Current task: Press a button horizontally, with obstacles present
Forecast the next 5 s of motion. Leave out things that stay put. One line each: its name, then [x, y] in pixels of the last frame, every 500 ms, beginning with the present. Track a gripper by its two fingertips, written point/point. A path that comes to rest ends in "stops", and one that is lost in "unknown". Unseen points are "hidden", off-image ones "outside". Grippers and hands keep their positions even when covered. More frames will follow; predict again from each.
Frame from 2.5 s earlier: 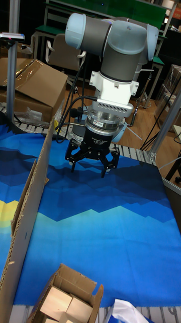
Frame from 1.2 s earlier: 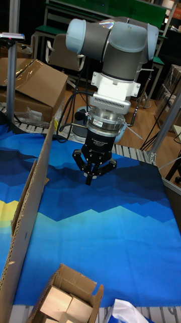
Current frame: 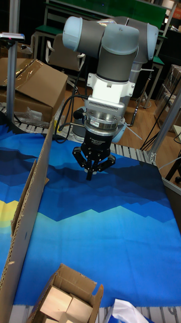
black two-finger gripper: [87, 179]/[90, 180] [87, 180]/[89, 181] [86, 180]/[89, 181] [86, 181]/[88, 182] [86, 182]/[88, 182] [84, 183]/[87, 183] [84, 184]/[87, 185] [83, 187]/[85, 187] [79, 185]/[82, 186] [70, 172]/[73, 172] [58, 155]/[61, 156]

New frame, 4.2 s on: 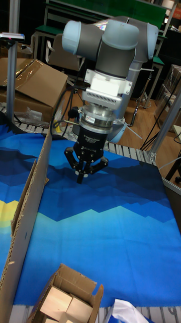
black two-finger gripper: [78, 183]/[80, 184] [65, 164]/[68, 165] [53, 149]/[56, 150] [41, 139]/[44, 140] [29, 138]/[32, 139] [16, 147]/[19, 147] [10, 156]/[14, 156] [10, 162]/[13, 162] [6, 160]/[10, 161] [0, 161]/[3, 162] outside

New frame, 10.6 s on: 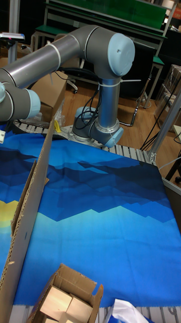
black two-finger gripper: outside outside outside [0, 209]/[1, 209] [0, 196]/[1, 196] [0, 182]/[1, 183] [1, 175]/[3, 175] [2, 167]/[5, 167] [14, 158]/[17, 158] [29, 151]/[32, 152] [22, 157]/[25, 157]

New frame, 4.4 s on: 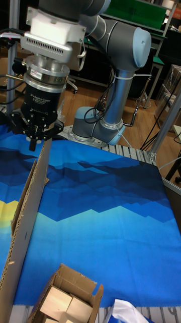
black two-finger gripper: [31, 150]/[34, 151] [23, 156]/[27, 156] [16, 161]/[20, 161] [22, 150]/[25, 150] [51, 153]/[54, 154] [79, 156]/[82, 157] [97, 162]/[100, 162] [98, 170]/[101, 171] [99, 179]/[102, 179] [97, 182]/[100, 182] [94, 185]/[97, 185]

